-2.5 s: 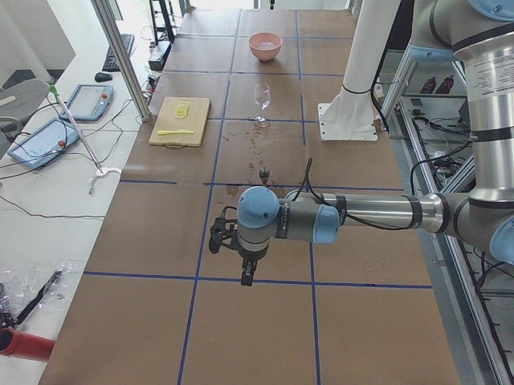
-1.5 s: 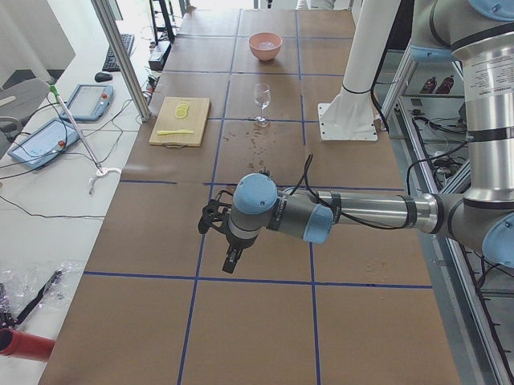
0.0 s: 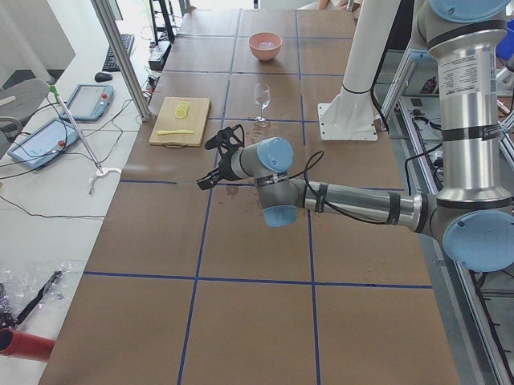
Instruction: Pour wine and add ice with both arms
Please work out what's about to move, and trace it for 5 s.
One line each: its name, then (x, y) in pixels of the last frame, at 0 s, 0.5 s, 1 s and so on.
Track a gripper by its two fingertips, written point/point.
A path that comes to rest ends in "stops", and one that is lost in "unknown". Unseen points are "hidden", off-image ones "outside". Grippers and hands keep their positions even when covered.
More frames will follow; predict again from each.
robot's left gripper: (200, 182)/(219, 166) (214, 172)/(229, 156) (234, 171)/(246, 156) (248, 173)/(258, 159) (256, 181)/(264, 166) (260, 186)/(267, 171) (260, 188)/(267, 173) (259, 187)/(264, 177) stops

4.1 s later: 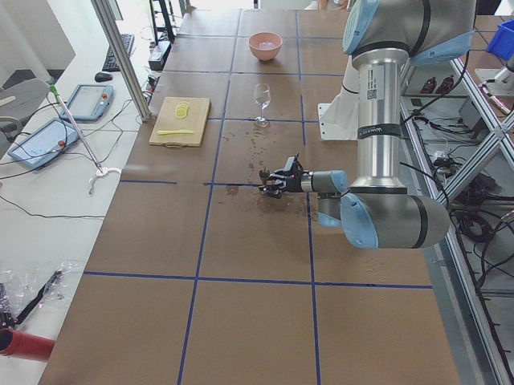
steel jigger: (264, 181) (264, 181) (264, 181) (263, 180) (263, 176) (263, 163) (264, 151) (259, 138) (254, 126) (250, 114) (251, 106)
robot's left gripper: (259, 188)/(263, 179) (259, 187)/(263, 178) (259, 186)/(263, 179) (260, 184)/(261, 180) (260, 181)/(261, 177) (262, 169)/(264, 165) (260, 153)/(263, 149) (257, 141)/(260, 138) (249, 128)/(252, 125) (245, 115)/(247, 113) (245, 109)/(247, 108)

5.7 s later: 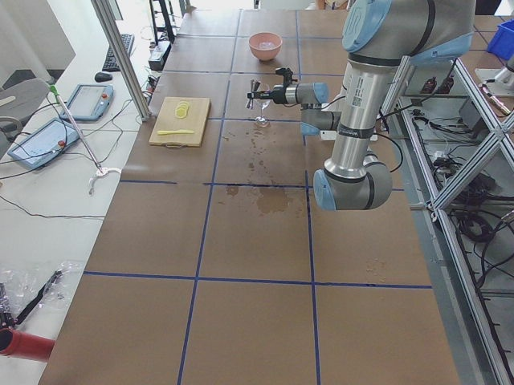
steel jigger: (253, 95) (253, 93) (253, 91) (253, 91) (252, 90) (253, 88) (253, 86) (254, 84) (254, 81) (254, 83) (253, 87)
robot's left gripper: (248, 96)/(250, 97) (248, 94)/(250, 95) (248, 93)/(250, 95) (248, 92)/(250, 94) (248, 90)/(249, 93) (248, 88)/(249, 92) (248, 85)/(249, 89) (248, 84)/(250, 88) (249, 82)/(250, 86) (249, 76)/(250, 80) (247, 75)/(248, 79)

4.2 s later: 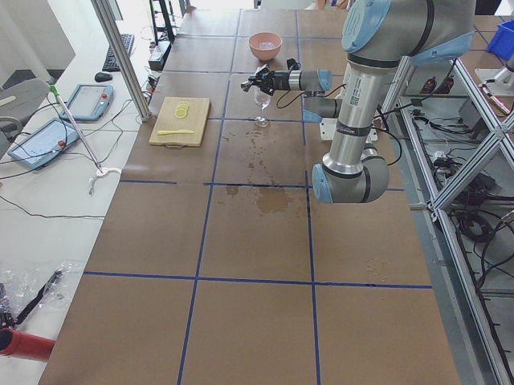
steel jigger: (255, 80) (254, 85) (253, 89) (254, 106) (259, 132) (262, 151) (264, 164) (265, 174) (264, 178) stops
robot's left gripper: (249, 80)/(250, 84) (248, 74)/(249, 78) (246, 83)/(248, 86) (248, 106)/(250, 109) (252, 132)/(254, 134) (257, 152)/(260, 153) (259, 166)/(262, 165) (259, 177)/(262, 175) (261, 182)/(264, 179) stops

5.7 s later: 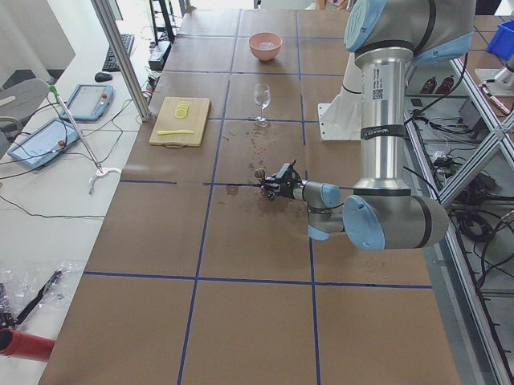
robot's left gripper: (259, 184)/(261, 181) (257, 185)/(261, 179) (257, 185)/(261, 179) (256, 186)/(262, 177) (253, 184)/(264, 168) (251, 178)/(261, 161) (249, 164)/(261, 148) (222, 164)/(238, 152) (179, 174)/(199, 162) (159, 205)/(181, 192) (171, 258)/(190, 237)

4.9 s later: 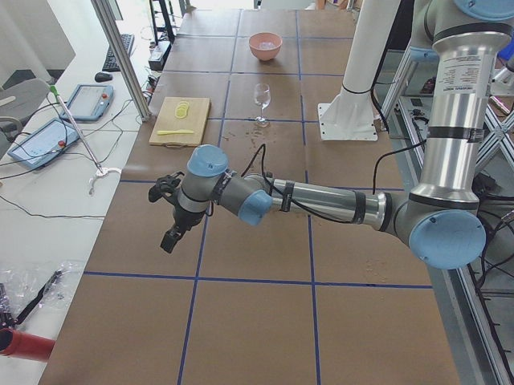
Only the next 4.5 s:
robot's left gripper: (168, 250)/(186, 230) (202, 279)/(216, 252) (226, 274)/(236, 245) (223, 271)/(234, 242) (219, 269)/(231, 241) (218, 269)/(231, 241) (219, 269)/(231, 241) (219, 270)/(232, 242) (220, 271)/(232, 243) (222, 277)/(234, 249)
robot's right gripper: (259, 7)/(257, 0) (260, 7)/(258, 0) (260, 6)/(259, 1) (261, 24)/(261, 18) (264, 42)/(265, 34) (266, 48)/(266, 42) (266, 49)/(266, 44) (265, 47)/(265, 45) (261, 39)/(261, 37) (252, 37)/(252, 35)

